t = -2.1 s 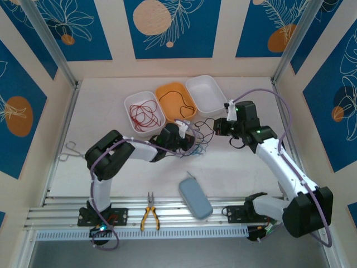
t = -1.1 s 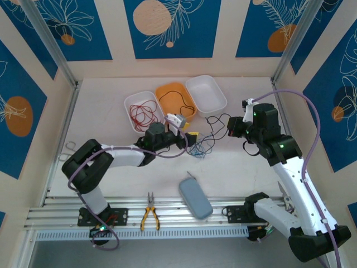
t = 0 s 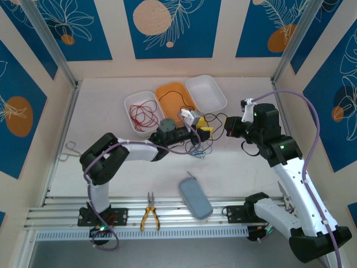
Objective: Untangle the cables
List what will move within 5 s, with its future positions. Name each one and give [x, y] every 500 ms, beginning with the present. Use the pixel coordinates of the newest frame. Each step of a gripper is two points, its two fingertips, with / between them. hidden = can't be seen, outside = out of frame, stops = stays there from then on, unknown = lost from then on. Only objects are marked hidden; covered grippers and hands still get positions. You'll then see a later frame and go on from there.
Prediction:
black cable: [211, 126] [221, 131] [231, 135] [228, 129] [222, 121] [201, 108] [179, 93] [173, 88] [183, 87] [177, 102] [179, 107]
black cable: [198, 142] [193, 134] [188, 127] [182, 135] [177, 147] [175, 149] stops
thin blue cable: [197, 145] [196, 143] [194, 141] [191, 140] [187, 140] [181, 139] stops
robot's left gripper: [208, 122]/[213, 129] [206, 131]/[206, 131] [194, 120]/[194, 120] [176, 126]/[176, 127] [181, 132]/[189, 141] [156, 115]/[173, 127] [132, 123]/[153, 129] [128, 125]/[149, 131] [129, 127]/[150, 132] stops
robot's right gripper: [226, 121]/[226, 121] [239, 126]/[239, 126] [252, 136]/[252, 136] [262, 135]/[262, 135] [245, 120]/[245, 120] [218, 103]/[218, 103] [192, 81]/[192, 81] [185, 75]/[185, 75] [194, 74]/[194, 74] [181, 93]/[181, 93] [184, 100]/[184, 100]

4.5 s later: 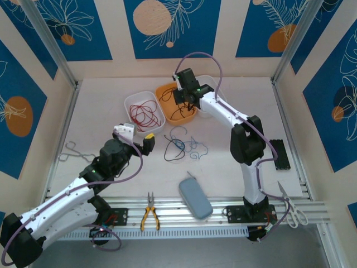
black cable: [177, 102] [179, 107] stops
black cable: [175, 149] [175, 149] [175, 149] [175, 149] [175, 149] [175, 149] [175, 149] [173, 149] [176, 147] [178, 145] [182, 143]
thin blue cable: [195, 148] [195, 148] [195, 148] [195, 148] [195, 148] [195, 148] [195, 148] [194, 149] [193, 149] [197, 149] [208, 151]
thin blue cable: [180, 139] [180, 139] [180, 139] [180, 139] [180, 139] [180, 139] [180, 139] [179, 140] [178, 138] [184, 138] [191, 140]
robot's left gripper: [130, 128]/[150, 134] [131, 129]/[151, 134] [132, 129]/[152, 134] [132, 129]/[152, 134] [138, 137]/[158, 141] [156, 151]/[170, 154] [163, 147]/[170, 150] [167, 147]/[167, 147] [170, 142]/[170, 142] [174, 140]/[174, 140] [175, 136]/[175, 136]
robot's right gripper: [181, 93]/[181, 93] [184, 100]/[184, 100] [185, 108]/[185, 108] [180, 103]/[187, 100] [189, 108]/[201, 105] [201, 125]/[222, 125] [208, 126]/[229, 129] [204, 132]/[225, 135] [188, 143]/[207, 144] [195, 147]/[213, 149] [225, 151]/[229, 153]

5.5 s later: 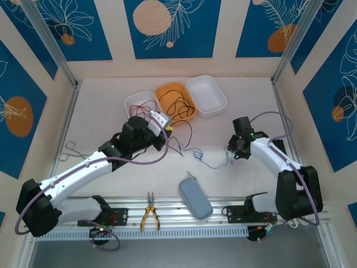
black cable: [179, 137] [183, 126] [190, 118] [186, 110] [163, 100] [154, 89] [169, 82] [174, 88] [174, 92] [175, 97] [175, 100]
thin blue cable: [217, 158] [216, 159] [210, 157] [211, 153] [229, 156] [236, 157] [235, 160] stops
thin blue cable: [192, 151] [190, 150] [193, 146] [201, 142] [220, 147] [227, 150] [221, 151] stops
robot's left gripper: [171, 128]/[172, 129] [175, 118]/[175, 118] [183, 107]/[183, 108] [181, 104]/[181, 104] [147, 89]/[147, 89] [140, 81]/[140, 81] [159, 69]/[159, 69] [166, 82]/[166, 82] [169, 89]/[169, 89] [168, 88]/[168, 88] [164, 93]/[169, 94]
robot's right gripper: [234, 148]/[239, 151] [221, 138]/[234, 143] [197, 151]/[210, 151] [203, 147]/[203, 147] [229, 150]/[229, 150] [235, 150]/[237, 151] [232, 148]/[236, 150] stops

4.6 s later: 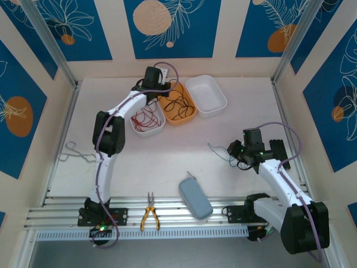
robot's left gripper: [168, 88]/[168, 88] [163, 93]/[170, 95] [164, 91]/[173, 94] [164, 91]/[172, 93] [164, 98]/[171, 100] [167, 100]/[170, 101] [174, 96]/[174, 96] [171, 95]/[179, 98] [166, 94]/[181, 99] [167, 106]/[178, 110] [172, 117]/[178, 119]

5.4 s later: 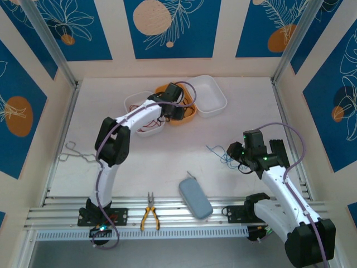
thin blue cable: [231, 160] [231, 160] [231, 160] [231, 160] [226, 152] [216, 132] [210, 118] [208, 108] [207, 105] [211, 107] [234, 111]
thin blue cable: [220, 154] [220, 154] [220, 154] [220, 154] [217, 153] [216, 149] [211, 151] [208, 150] [204, 146] [202, 144] [182, 140]
robot's left gripper: [174, 114]/[180, 115] [173, 113]/[179, 114] [171, 104]/[183, 107] [161, 112]/[178, 116] [158, 119]/[175, 124] [163, 126]/[178, 136] [178, 132]/[187, 142] [193, 140]/[200, 150] [200, 129]/[210, 141] [199, 127]/[200, 127] [175, 122]/[176, 122]
robot's right gripper: [231, 150]/[236, 152] [232, 150]/[236, 153] [235, 155]/[240, 158] [235, 152]/[241, 158] [233, 146]/[233, 146] [223, 125]/[223, 125] [218, 111]/[218, 111] [217, 97]/[217, 97] [212, 94]/[213, 94] [219, 96]/[219, 96] [254, 104]/[254, 104]

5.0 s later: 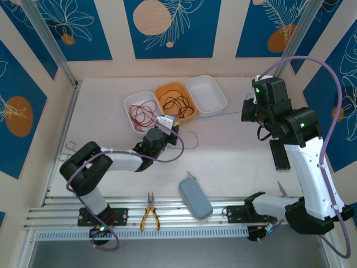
thin blue cable: [234, 111] [251, 121] [245, 115] [236, 114] [228, 99] [217, 80] [210, 74] [204, 91] [205, 97] stops
thin blue cable: [182, 140] [178, 142] [175, 143] stops
robot's left gripper: [175, 122]/[176, 122] [167, 125]/[169, 126] [160, 130]/[167, 132] [154, 128]/[172, 133] [147, 128]/[166, 133] [136, 130]/[156, 133] [132, 131]/[153, 134] [132, 133]/[152, 136] stops
robot's right gripper: [253, 104]/[253, 104] [271, 113]/[272, 113] [263, 108]/[263, 108] [252, 103]/[252, 103] [242, 89]/[242, 89] [232, 61]/[232, 61] [217, 61]/[217, 61] [211, 79]/[212, 79] [210, 94]/[210, 94] [210, 100]/[211, 100] [212, 89]/[221, 88]

